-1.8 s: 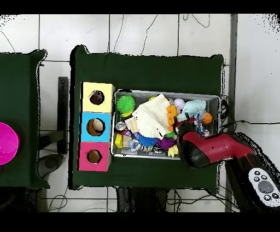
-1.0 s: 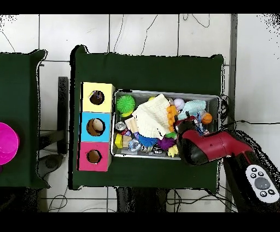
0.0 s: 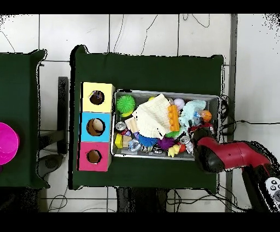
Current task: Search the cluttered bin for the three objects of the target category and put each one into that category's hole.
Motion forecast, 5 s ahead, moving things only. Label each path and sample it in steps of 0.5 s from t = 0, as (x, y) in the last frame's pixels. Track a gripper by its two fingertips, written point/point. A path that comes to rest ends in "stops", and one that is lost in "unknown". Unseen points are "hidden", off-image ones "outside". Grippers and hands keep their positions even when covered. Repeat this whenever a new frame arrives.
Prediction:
orange toy brick: (174, 118) (174, 118) (167, 120) (166, 119) (160, 121) (153, 120) (151, 119) stops
light blue cloth: (192, 112) (192, 113) (187, 114) (186, 114) (186, 116) stops
green spiky toy with eyes: (173, 132) (172, 132) (167, 133) (166, 133) hidden (171, 132) stops
gripper: (189, 120)/(198, 118) (175, 124)/(183, 121) (171, 126)/(179, 123) (169, 124)/(177, 122) (148, 130)/(156, 128) (138, 137)/(146, 135) (157, 143)/(166, 141) (172, 145)/(180, 143) (181, 145)/(189, 143) (190, 142)/(198, 141) (188, 142)/(196, 140)

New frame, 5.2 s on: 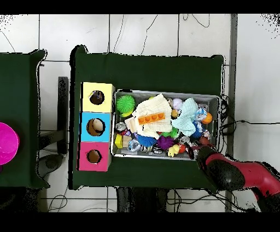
gripper: (189, 142)/(197, 140) (183, 137)/(190, 133) (186, 125)/(193, 121) (189, 117)/(197, 113) (198, 117)/(206, 112) (210, 119)/(219, 115) (209, 124)/(218, 120) (206, 129)/(214, 125) (203, 135)/(211, 131) (200, 139)/(207, 135) (194, 141)/(201, 137)

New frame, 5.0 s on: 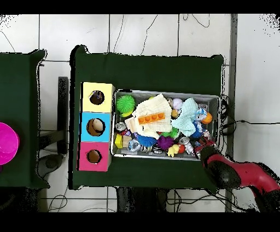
orange toy brick: (151, 119) (151, 119) (150, 117) (149, 110) stops
yellow plush duck: (174, 151) (174, 151) (171, 150) (148, 152) hidden hidden hidden (146, 151) stops
dark red soda can: (184, 140) (184, 140) (177, 139) (153, 134) (124, 114) (122, 115) stops
small red ball: (181, 148) (180, 148) hidden hidden (173, 148) (173, 148) (173, 148) (173, 148) hidden (173, 148) (173, 148)
purple spiky ball: (166, 142) (166, 142) (164, 141) (151, 144) (160, 144) stops
blue spiky ball: (147, 140) (147, 140) (147, 140) (136, 138) (143, 137) stops
gripper: (194, 141)/(201, 137) (193, 140)/(200, 138) (176, 143)/(183, 140) (148, 142)/(155, 136) (116, 132)/(122, 125) (124, 133)/(130, 127) (133, 133)/(139, 127) (148, 138)/(155, 132) (163, 138)/(170, 133) (183, 133)/(191, 129) (197, 139)/(205, 135)

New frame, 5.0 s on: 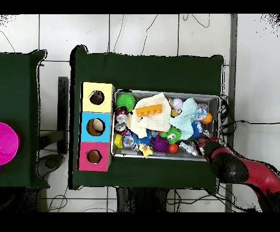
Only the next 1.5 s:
gripper: (197, 139)/(205, 135) (200, 139)/(207, 136) (212, 147)/(220, 144) (221, 150)/(230, 147)

